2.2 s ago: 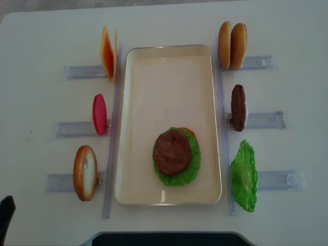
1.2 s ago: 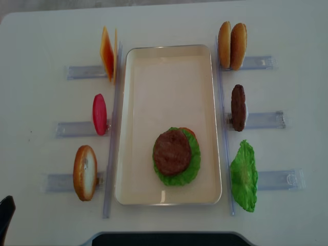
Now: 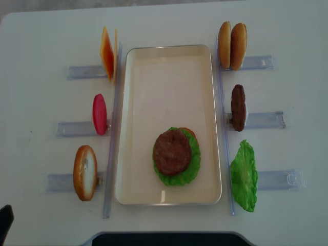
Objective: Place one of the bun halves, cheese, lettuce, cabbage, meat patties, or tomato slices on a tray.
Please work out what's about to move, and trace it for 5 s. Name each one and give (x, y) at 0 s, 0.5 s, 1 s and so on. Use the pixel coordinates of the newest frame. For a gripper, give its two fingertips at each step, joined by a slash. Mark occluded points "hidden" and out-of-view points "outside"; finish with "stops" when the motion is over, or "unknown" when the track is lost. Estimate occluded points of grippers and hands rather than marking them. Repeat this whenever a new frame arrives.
robot's left gripper: outside/(13, 193) outside outside/(7, 79) outside/(29, 48) (21, 38)/(50, 31) (75, 38)/(104, 32) (89, 44)/(117, 37) (98, 51)/(124, 44) (105, 55)/(131, 48) (100, 55)/(126, 49) (101, 59)/(126, 53)

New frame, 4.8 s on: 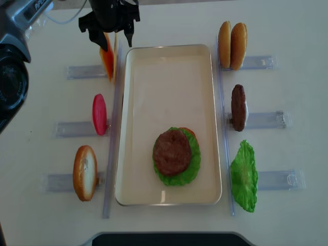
yellow cheese slice: (115, 56) (115, 56) (115, 56) (115, 56) (114, 56) (106, 37) (89, 27) (40, 92) (49, 146) (101, 143) (140, 146)
robot's left gripper: (101, 55)/(126, 48) (100, 58)/(125, 52) (100, 57)/(122, 52) (105, 58)/(113, 57) (106, 56)/(107, 56) (100, 21)/(101, 21) (70, 33)/(71, 33) (24, 109)/(25, 108) (48, 153)/(49, 153) (110, 146)/(111, 145) (144, 140)/(145, 139)

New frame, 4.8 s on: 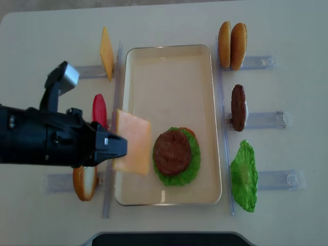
yellow cheese slice: (132, 142) (151, 151) (158, 145) (154, 140) (160, 151) (158, 155) (161, 150) (164, 149) (169, 158) (171, 154) (173, 150)
robot's left gripper: (139, 141)/(140, 141) (157, 149)/(157, 149) (163, 140)/(163, 140) (154, 141)/(154, 140) (162, 152)/(163, 152) (160, 156)/(161, 156) (162, 156)/(163, 155) (165, 146)/(165, 146) (172, 157)/(172, 156) (174, 134)/(175, 133) (178, 147)/(179, 146)

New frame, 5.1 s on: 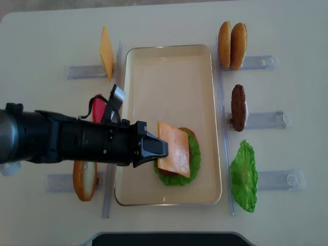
yellow cheese slice: (174, 149) (172, 143) (170, 137) (169, 136) (173, 145) (173, 147) (172, 148) (171, 149) (170, 151) stops
robot's left gripper: (179, 147)/(179, 147) (177, 144)/(178, 143) (174, 135)/(175, 134) (173, 136)/(173, 135) (178, 144)/(178, 144) (176, 144)/(177, 144) (175, 146)/(179, 142) (171, 150)/(183, 138) (169, 152)/(185, 136) (169, 154)/(185, 137) (166, 153)/(182, 136)

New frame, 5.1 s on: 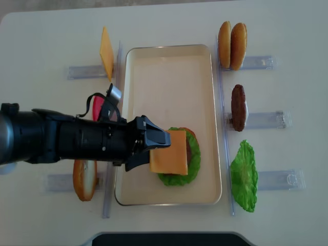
robot's left gripper: (164, 151)/(180, 135) (155, 156)/(173, 140) (139, 125)/(159, 114) (111, 97)/(137, 97) (40, 91)/(73, 94) outside/(22, 108) outside/(21, 105) outside outside/(15, 177) outside/(32, 191) outside/(33, 191)

